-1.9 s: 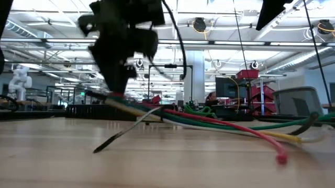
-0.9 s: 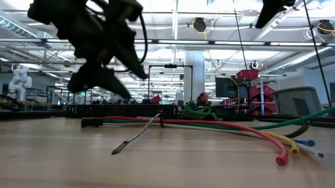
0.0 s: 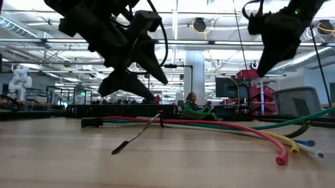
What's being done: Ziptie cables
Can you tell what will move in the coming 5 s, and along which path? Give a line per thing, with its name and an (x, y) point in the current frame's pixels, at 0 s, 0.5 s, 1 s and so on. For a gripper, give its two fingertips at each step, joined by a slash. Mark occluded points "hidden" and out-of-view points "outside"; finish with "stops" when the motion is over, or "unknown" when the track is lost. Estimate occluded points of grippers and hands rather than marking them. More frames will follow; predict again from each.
robot's left gripper: (154, 98)/(166, 83) (155, 93)/(163, 81) (161, 86)/(168, 75) (149, 91)/(153, 86) (160, 87)/(170, 82) (155, 111)/(163, 110) (159, 110)/(165, 108) (165, 92)/(158, 93) (182, 85)/(172, 90) (163, 91)/(148, 94) (174, 103)/(160, 107)
robot's right gripper: (257, 73)/(260, 77) (249, 63)/(251, 75) (251, 61)/(255, 74) (249, 58)/(252, 72) (247, 58)/(251, 72) (245, 56)/(249, 70) (245, 56)/(249, 70) (245, 56)/(249, 70) (244, 54)/(249, 69) (239, 48)/(246, 65) (230, 33)/(237, 53)

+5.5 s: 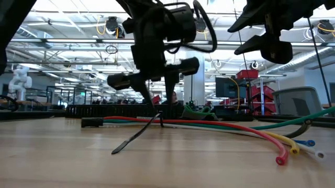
multicolored cable bundle: (209, 126) (210, 126) (217, 125) (218, 121) (227, 91) (239, 63) (229, 52) (204, 51) (178, 50) (211, 38) (246, 42)
long black zip tie: (144, 129) (149, 130) (176, 131) (182, 128) (203, 58) (215, 15) hidden hidden hidden hidden hidden
robot's left gripper: (167, 112)/(153, 115) (165, 119)/(159, 120) (172, 119)/(170, 120) (174, 111)/(172, 111) (182, 68)/(180, 68) (207, 24)/(206, 24) outside outside outside outside outside
robot's right gripper: (229, 34)/(235, 53) (229, 34)/(235, 53) (229, 34)/(234, 53) (233, 26)/(237, 47) (245, 26)/(247, 49) outside/(231, 13) outside/(224, 7) (213, 21)/(215, 35) (205, 32)/(211, 41) (237, 65)/(242, 71) (265, 44)/(273, 51)

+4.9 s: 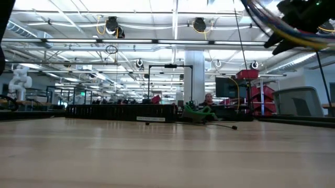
multicolored cable bundle: (270, 22) (152, 122) (147, 127) (170, 127) stops
long black zip tie: hidden (123, 109) (126, 115) (159, 114) stops
robot's left gripper: outside (112, 109)/(112, 109) (103, 118)/(91, 108) (155, 106)/(144, 107) (148, 99)/(137, 99) (161, 96)/(154, 96) (160, 100)/(153, 99) (159, 115)/(152, 116) (161, 114)/(154, 115) (164, 114)/(163, 114) (160, 114)/(158, 114)
robot's right gripper: (265, 48)/(272, 54) (252, 34)/(259, 44) (248, 38)/(255, 47) stops

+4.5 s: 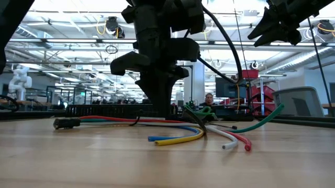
multicolored cable bundle: (170, 127) (170, 127) (170, 127) (170, 126) (183, 76) (185, 63) (187, 60) stops
long black zip tie: (160, 114) (159, 114) (159, 114) (159, 118) (168, 22) (172, 8) (176, 5) stops
robot's left gripper: (164, 114)/(163, 114) (160, 114)/(158, 114) (161, 116)/(155, 116) (159, 114)/(159, 114) (176, 22)/(176, 22) outside outside outside outside stops
robot's right gripper: (249, 39)/(254, 45) (249, 39)/(254, 45) (249, 39)/(254, 45) (248, 38)/(254, 45) (259, 53)/(264, 57) (225, 31)/(226, 46) (200, 25)/(200, 42) (179, 5)/(180, 24) outside/(182, 16) outside/(185, 5) outside/(180, 0)

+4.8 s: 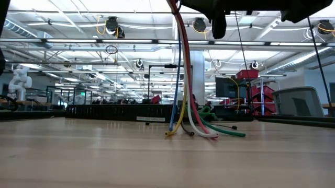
multicolored cable bundle: (186, 58) (184, 59) (181, 60) (180, 59) (181, 57) (185, 60) (188, 69) (191, 77) (192, 84) (193, 89) (192, 84)
long black zip tie: (177, 5) (177, 2) (177, 1) hidden hidden hidden hidden (168, 8) (167, 13) (166, 20) (169, 11)
robot's right gripper: outside/(180, 1) outside outside outside outside outside (172, 5)/(172, 5) (163, 28)/(163, 28) (159, 45)/(159, 45) (159, 58)/(159, 58) (158, 41)/(158, 42)

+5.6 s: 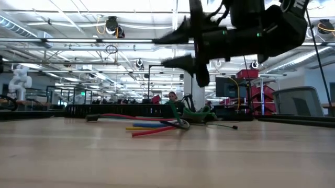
multicolored cable bundle: (148, 121) (148, 121) (148, 121) (148, 121) (148, 121) (145, 121) (163, 118) (177, 119) (179, 124) (181, 127) (181, 127)
thin black zip tie: (163, 123) (163, 123) (163, 123) (163, 123) (163, 123) (163, 123) (171, 125) (175, 126) (173, 127) stops
robot's left gripper: outside outside (128, 76)/(127, 74) (95, 104)/(95, 104) (91, 119)/(92, 119) (85, 122)/(86, 119) (73, 97)/(71, 89) (62, 93)/(58, 86) (72, 102)/(65, 101) (68, 102)/(56, 97) (98, 88)/(86, 89)
robot's right gripper: (155, 46)/(161, 65) (170, 11)/(176, 28) outside/(206, 10) (207, 1)/(211, 17) (207, 2)/(211, 18) stops

